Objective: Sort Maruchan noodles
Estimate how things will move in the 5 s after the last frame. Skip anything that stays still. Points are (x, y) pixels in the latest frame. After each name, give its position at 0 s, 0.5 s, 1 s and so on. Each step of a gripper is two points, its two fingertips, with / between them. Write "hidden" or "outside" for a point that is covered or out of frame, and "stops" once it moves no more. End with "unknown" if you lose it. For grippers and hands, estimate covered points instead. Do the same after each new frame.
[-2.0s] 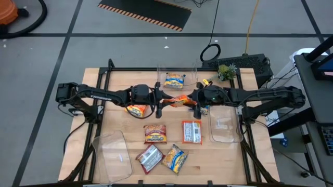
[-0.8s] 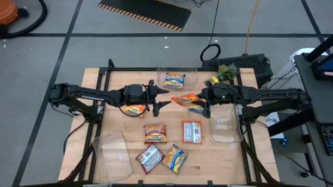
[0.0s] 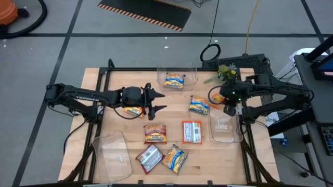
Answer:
orange noodle packet: (216, 101) (223, 106) (225, 116) (224, 124) stops
robot's left gripper: (165, 96)/(167, 106) (166, 99)/(167, 109) (166, 99)/(167, 109) (166, 100)/(167, 110) (166, 100)/(167, 110) (166, 100)/(167, 110) (165, 101)/(166, 111) (161, 105)/(162, 115) (161, 103)/(162, 113) (155, 94)/(157, 103) (153, 90)/(156, 99)
robot's right gripper: (221, 103)/(223, 100) (228, 107)/(228, 104) (228, 118)/(228, 114) (227, 125)/(227, 122) (226, 123)/(226, 117) (225, 116)/(226, 109) (220, 112)/(224, 107) (206, 105)/(210, 99) (192, 111)/(195, 103) (188, 114)/(189, 106) (188, 111)/(187, 105)

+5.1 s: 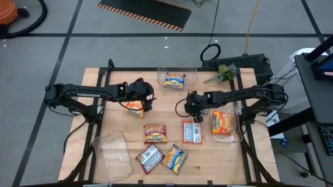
blue noodle packet: (199, 105) (199, 105) (199, 105) (198, 104) (192, 101) (182, 99) (183, 96) (182, 95) (178, 94) (176, 94) (175, 96)
robot's left gripper: (153, 90)/(156, 98) (155, 89)/(157, 98) (155, 88)/(158, 97) (157, 86)/(160, 95) (159, 85)/(163, 94) (164, 90)/(168, 99) (170, 92)/(174, 103) (173, 92)/(179, 102) (171, 91)/(178, 100) (173, 92)/(176, 96) (172, 94)/(174, 98)
robot's right gripper: (188, 112)/(187, 106) (188, 111)/(187, 106) (188, 111)/(187, 108) (186, 107)/(186, 107) (180, 95)/(180, 95) (180, 87)/(180, 87) (181, 84)/(181, 84) (181, 83)/(181, 83) (177, 86)/(177, 86) (177, 88)/(177, 88) (178, 86)/(179, 85)

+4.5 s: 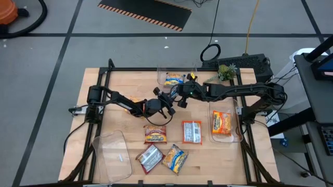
blue noodle packet: (176, 94) (175, 96) (173, 98) (172, 101) (170, 103) (170, 104) (170, 103) (170, 93) (171, 77) (170, 67) (170, 69)
robot's left gripper: (173, 92)/(176, 96) (172, 94)/(174, 98) (170, 99)/(170, 103) (169, 102)/(169, 107) (169, 102)/(169, 106) (169, 102)/(169, 107) (169, 102)/(169, 107) (157, 87)/(160, 96) (149, 86)/(152, 96) (151, 89)/(153, 99) (151, 89)/(153, 99)
robot's right gripper: (177, 88)/(177, 88) (178, 86)/(179, 85) (186, 98)/(187, 92) (182, 104)/(182, 95) (175, 106)/(175, 98) (172, 108)/(172, 101) (172, 107)/(172, 103) (174, 94)/(174, 91) (175, 77)/(177, 75) (174, 64)/(175, 62) (172, 67)/(174, 66)

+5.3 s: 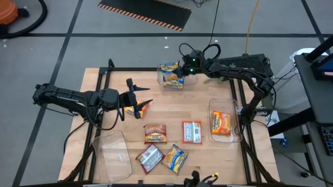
blue noodle packet: (170, 72) (171, 74) (172, 74) (176, 75) (179, 75) stops
robot's left gripper: (151, 89)/(153, 99) (151, 89)/(153, 99) (151, 89)/(153, 99) (151, 89)/(153, 99) (151, 93)/(152, 104) (148, 96)/(149, 106) (137, 97)/(140, 105) (130, 98)/(134, 105) (125, 102)/(130, 109) (123, 106)/(128, 112) (123, 106)/(127, 113)
robot's right gripper: (172, 71)/(174, 70) (172, 74)/(175, 74) (173, 74)/(176, 73) (177, 73)/(181, 71) (181, 79)/(184, 76) (190, 102)/(193, 97) (192, 112)/(193, 106) (190, 110)/(192, 103) stops

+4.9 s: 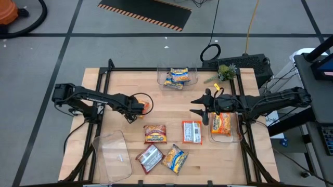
orange noodle packet: (137, 108) (137, 108) (138, 107) (139, 106) (140, 104) (144, 101) (150, 104) (157, 113) (160, 116) stops
robot's left gripper: (123, 105)/(128, 112) (122, 107)/(126, 114) (127, 106)/(130, 113) (129, 107)/(131, 111) (130, 108)/(130, 108) (135, 99)/(135, 99) (143, 99)/(143, 99) (154, 105)/(154, 105) (156, 107)/(156, 107) stops
robot's right gripper: (190, 109)/(191, 103) (190, 109)/(191, 103) (190, 109)/(191, 102) (190, 109)/(191, 102) (190, 109)/(191, 102) (188, 106)/(190, 100) (182, 108)/(183, 101) (173, 114)/(175, 107) (165, 114)/(169, 104) (163, 116)/(166, 106) (162, 117)/(164, 108)

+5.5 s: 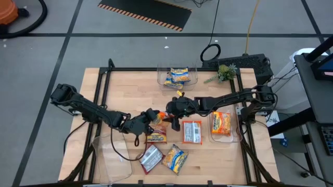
orange noodle packet: (162, 117) (162, 117) (166, 116) (178, 116) (194, 118) (210, 121) (220, 123) (220, 121) (220, 117) stops
robot's left gripper: (159, 111)/(159, 111) (160, 111)/(159, 111) (160, 106)/(160, 110) (155, 98)/(158, 104) (157, 99)/(159, 105) (158, 98)/(161, 105) (158, 99)/(161, 105) (158, 99)/(161, 105) (159, 99)/(161, 106) (159, 100)/(162, 107) (160, 102)/(162, 109)
robot's right gripper: (163, 120)/(163, 115) (163, 119)/(163, 115) (168, 117)/(168, 113) (182, 111)/(183, 108) (209, 115)/(209, 112) (219, 120)/(218, 116) (223, 124)/(223, 120) (224, 126)/(224, 123) (221, 121)/(222, 117) (219, 114)/(222, 107) (201, 104)/(203, 97)

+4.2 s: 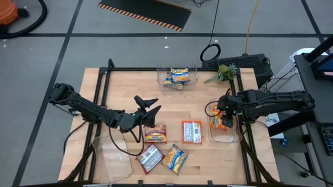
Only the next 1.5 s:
robot's left gripper: (159, 99)/(161, 106) (160, 101)/(163, 108) (158, 103)/(161, 111) (151, 117)/(151, 126)
robot's right gripper: (221, 119)/(222, 113) (216, 106)/(219, 99) (191, 109)/(193, 101) (184, 114)/(185, 105)

